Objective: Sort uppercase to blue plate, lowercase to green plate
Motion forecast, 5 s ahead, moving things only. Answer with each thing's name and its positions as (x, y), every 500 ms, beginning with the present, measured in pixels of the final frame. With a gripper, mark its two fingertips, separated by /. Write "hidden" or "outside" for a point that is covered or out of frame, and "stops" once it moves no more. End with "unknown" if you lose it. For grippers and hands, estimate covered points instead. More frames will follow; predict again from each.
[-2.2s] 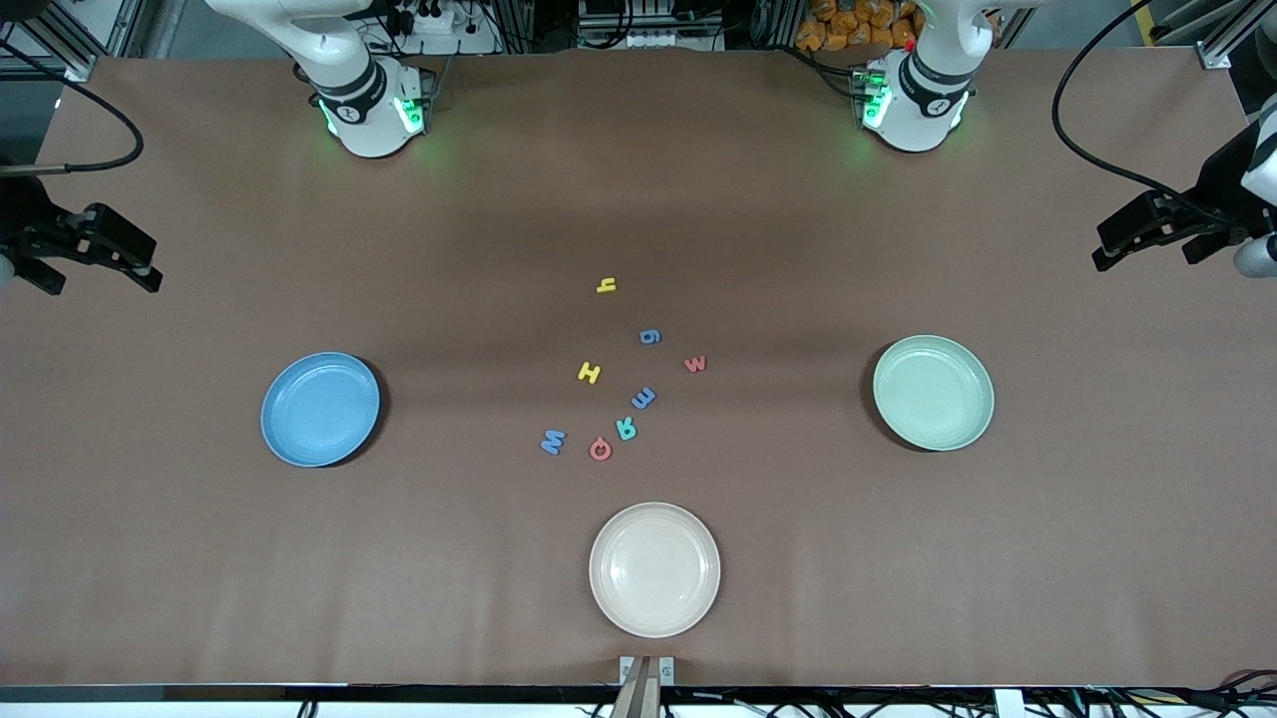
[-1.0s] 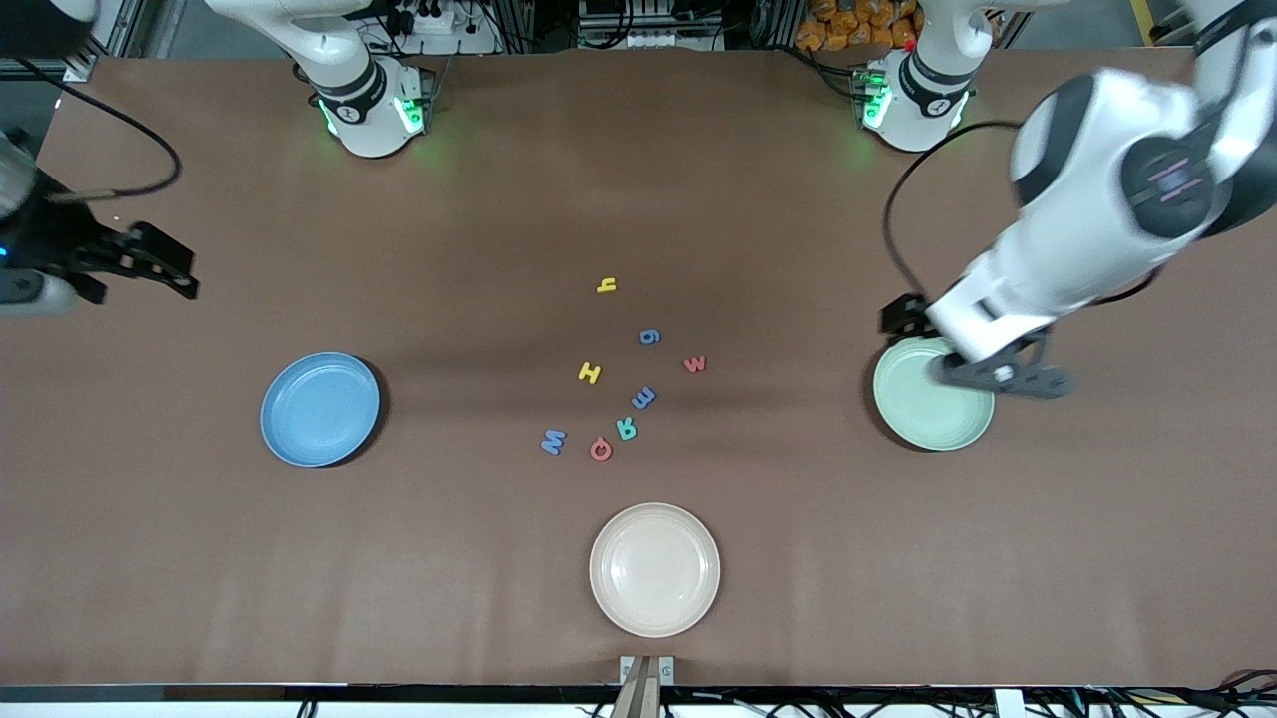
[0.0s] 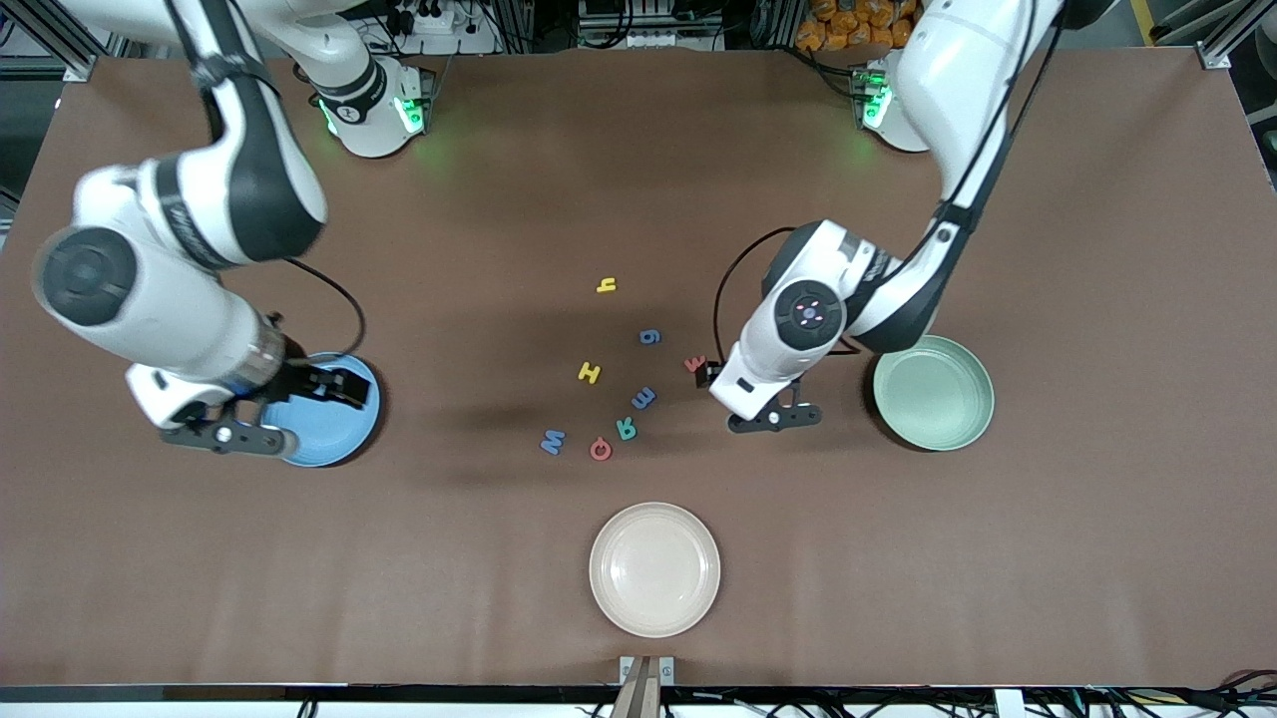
robot's left gripper: (711, 384)/(766, 377) (683, 383)/(732, 372) (671, 376)/(719, 361) (672, 377)/(718, 359) (671, 377)/(717, 359) (671, 377)/(718, 360) (674, 380)/(720, 362) (660, 364)/(706, 348) (677, 370)/(724, 355) (676, 365)/(721, 351) (676, 362)/(714, 350)
robot's right gripper: (294, 395)/(361, 402) (382, 422)/(440, 439) (453, 436)/(503, 459) (500, 429)/(545, 456) (516, 426)/(560, 452) (528, 427)/(572, 452) (537, 437)/(566, 453) (543, 444)/(560, 453) (509, 456)/(526, 466) (452, 463)/(471, 472) (382, 451)/(402, 458)

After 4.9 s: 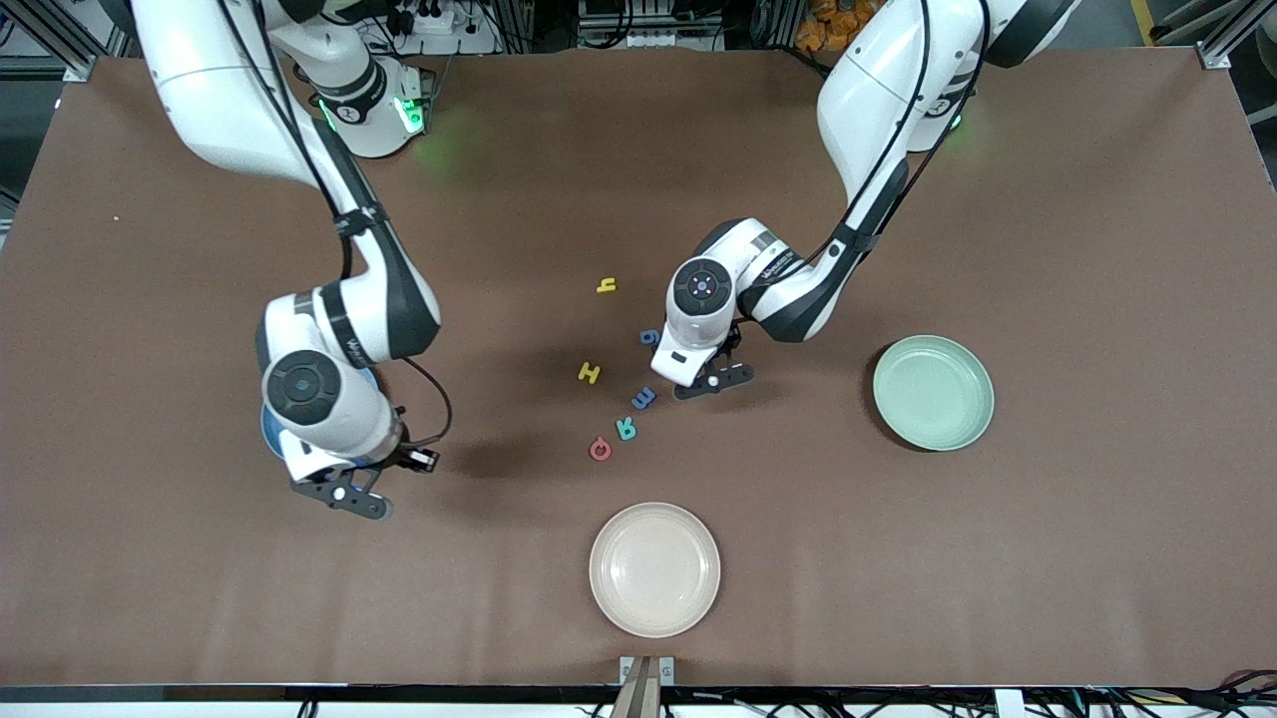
robot's left gripper: (676, 362)/(714, 350) (679, 362)/(712, 352) (682, 364)/(713, 355) (683, 365)/(713, 356) (684, 364)/(709, 357) (687, 363)/(707, 357) (687, 363)/(707, 357) (686, 363)/(706, 358) (793, 380)/(816, 378) (842, 370)/(866, 372) (898, 371)/(920, 375)
robot's right gripper: (396, 457)/(416, 464) (350, 434)/(371, 438) (300, 427)/(321, 429) (282, 420)/(324, 425) (278, 418)/(332, 425) (284, 419)/(338, 426) (309, 421)/(363, 430) (346, 425)/(400, 437) (378, 437)/(431, 451) (462, 437)/(512, 457) (530, 445)/(579, 464)

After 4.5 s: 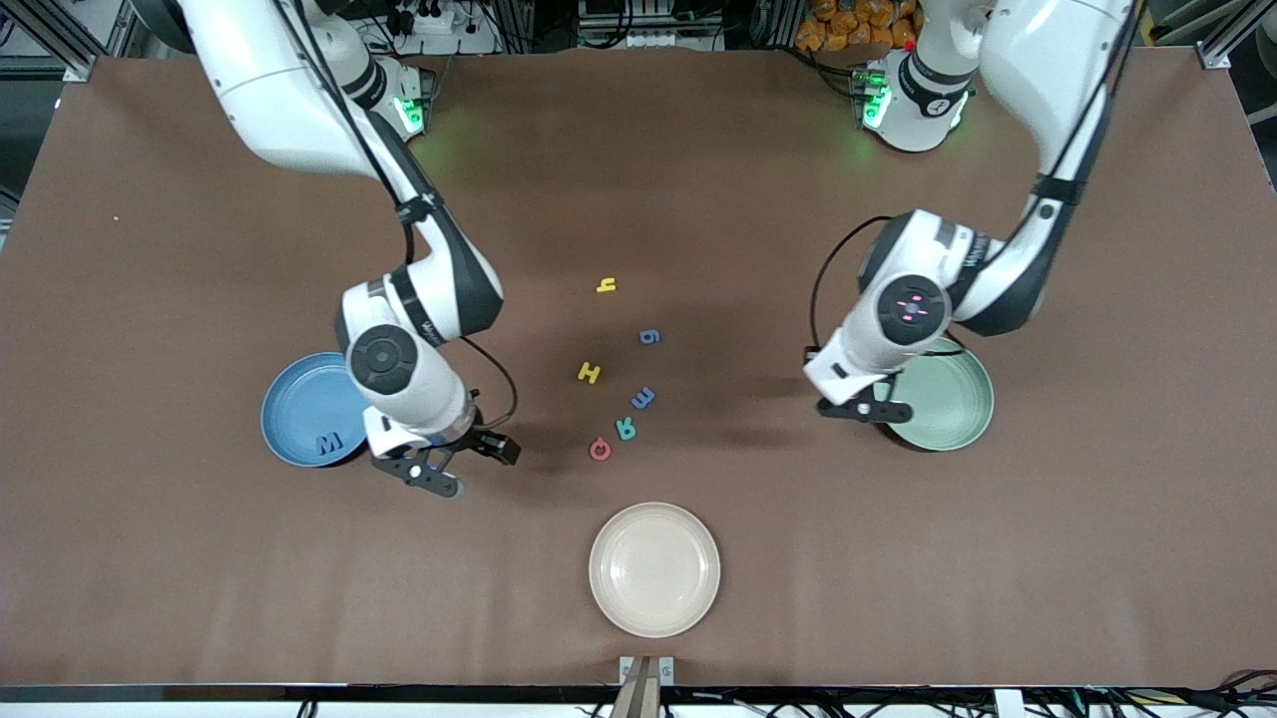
robot's left gripper: (833, 370)/(857, 372) (897, 371)/(920, 375) (896, 366)/(927, 374) (860, 363)/(914, 371) (763, 370)/(817, 366) (702, 378)/(754, 368) (671, 371)/(723, 365) (674, 374)/(727, 369) (679, 379)/(732, 373) (679, 379)/(732, 374) (647, 373)/(700, 373)
robot's right gripper: (456, 437)/(506, 458) (526, 444)/(574, 464) (567, 441)/(616, 458) (570, 439)/(620, 453) (568, 437)/(617, 451) (572, 435)/(621, 447) (566, 440)/(616, 450) (564, 442)/(614, 452) (577, 447)/(609, 453) (578, 455)/(597, 459) (506, 481)/(527, 487)

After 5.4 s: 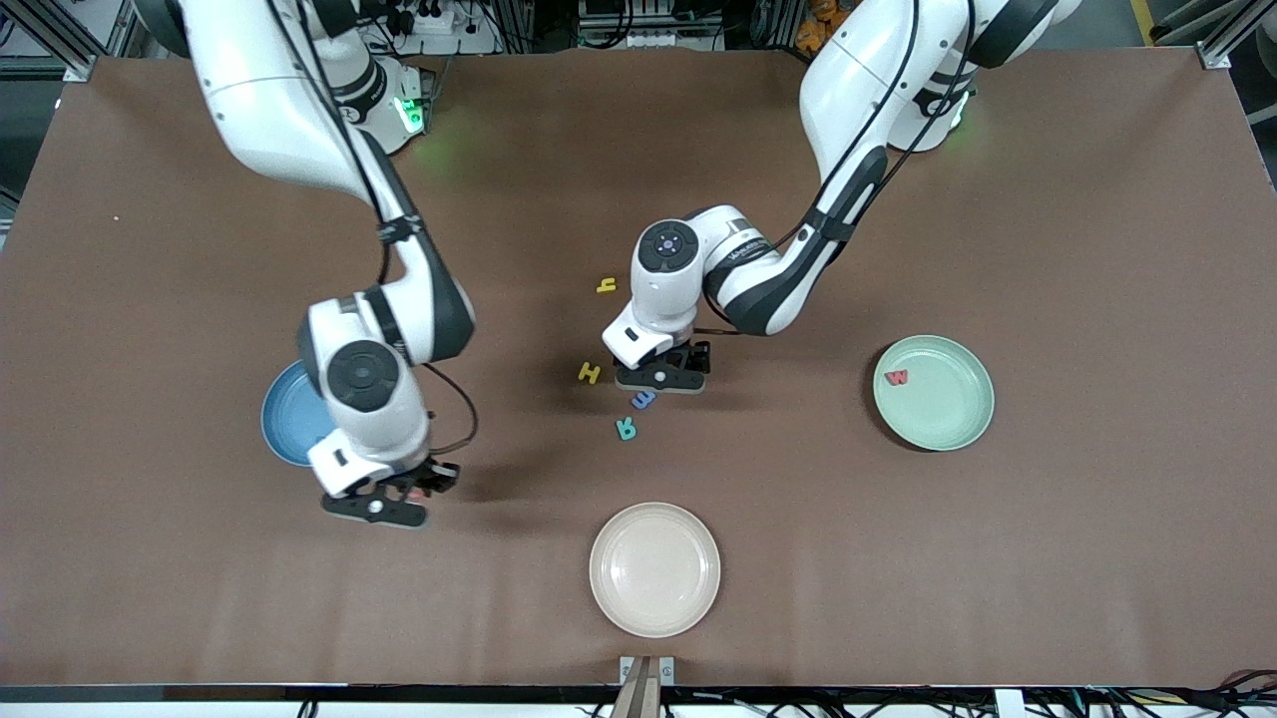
red letter Q: (415, 491) hidden hidden hidden (309, 421) (309, 421) (309, 421) hidden hidden hidden hidden
robot's left gripper: (634, 371)/(686, 374) (634, 347)/(683, 350) (640, 348)/(689, 349) (643, 344)/(693, 344) (638, 335)/(687, 334) (631, 329)/(680, 328) (635, 328)/(683, 326) (636, 328)/(681, 327) (645, 329)/(671, 328) stops
robot's right gripper: (402, 486)/(425, 490) (344, 460)/(367, 462) (321, 435)/(343, 437) (281, 408)/(318, 412) (260, 411)/(316, 419) (208, 416)/(264, 429) (234, 421)/(290, 430) (250, 422)/(307, 429) stops

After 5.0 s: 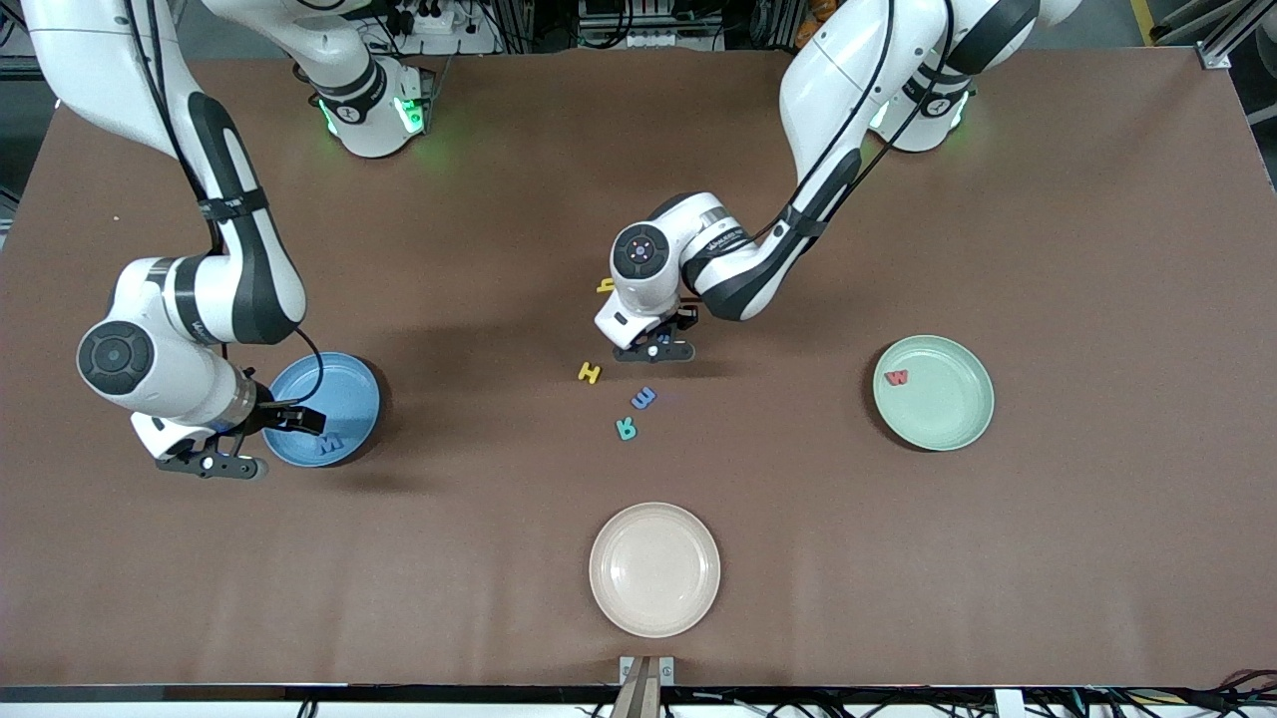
robot's left gripper: (649, 329)/(669, 328) (654, 335)/(672, 334) (671, 332)/(690, 331) (721, 328)/(741, 329) (805, 329)/(825, 334) (876, 341)/(896, 347) (919, 354)/(938, 362) (919, 352)/(951, 366) (898, 346)/(950, 369) (806, 358)/(860, 369) (744, 376)/(798, 374)
robot's right gripper: (258, 423)/(315, 429) (264, 422)/(321, 429) (306, 419)/(362, 428) (378, 422)/(433, 432) (494, 428)/(549, 430) (571, 437)/(625, 433) (591, 440)/(642, 433) (597, 433)/(648, 428) (597, 432)/(645, 429) (614, 435)/(630, 434) (580, 455)/(597, 454)

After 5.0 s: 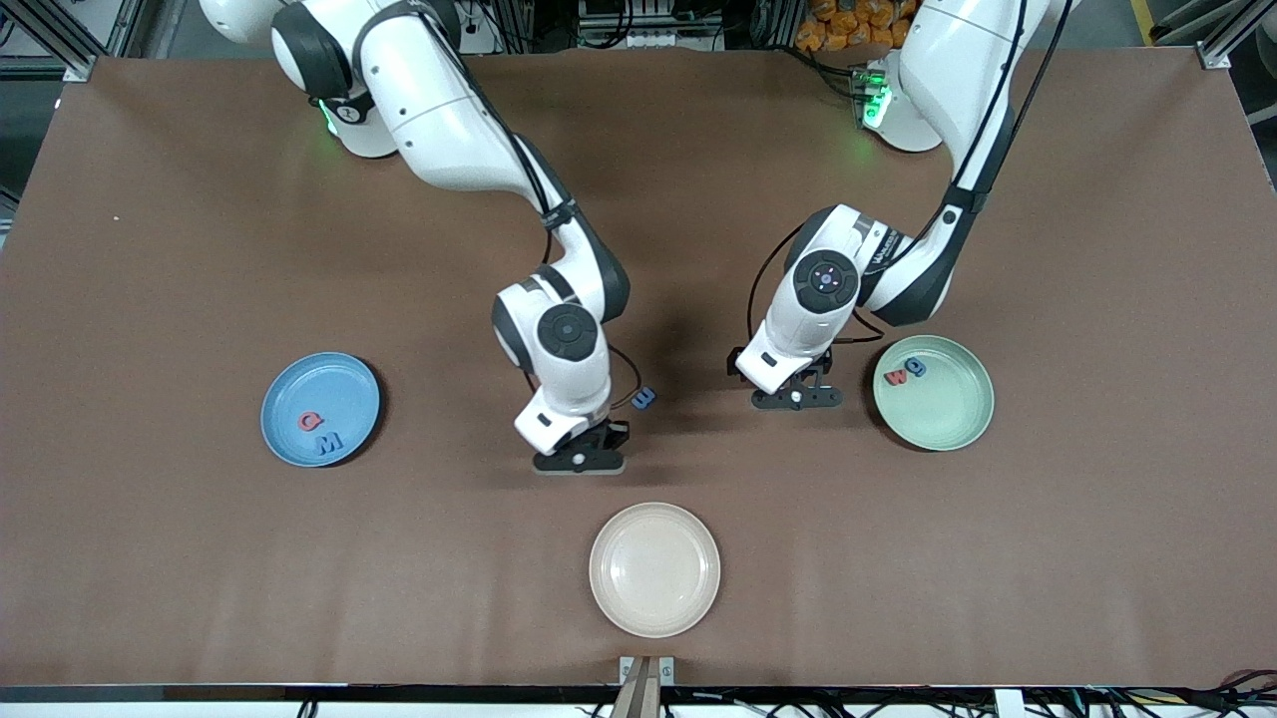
robot's left gripper: (745, 376)/(798, 374) (710, 381)/(763, 383) (679, 394)/(730, 414) (645, 385)/(689, 411) (627, 375)/(669, 402) (625, 385)/(667, 411) (627, 394)/(655, 411) (633, 391)/(658, 404) (642, 389)/(657, 397) (648, 387)/(661, 393) (721, 380)/(736, 387)
robot's right gripper: (581, 454)/(598, 454) (494, 459)/(511, 461) (395, 439)/(412, 442) (338, 408)/(355, 410) (310, 400)/(346, 405) (300, 401)/(353, 409) (300, 402)/(352, 412) (310, 402)/(362, 412) (345, 399)/(397, 411) (332, 402)/(384, 416) (335, 402)/(387, 415)

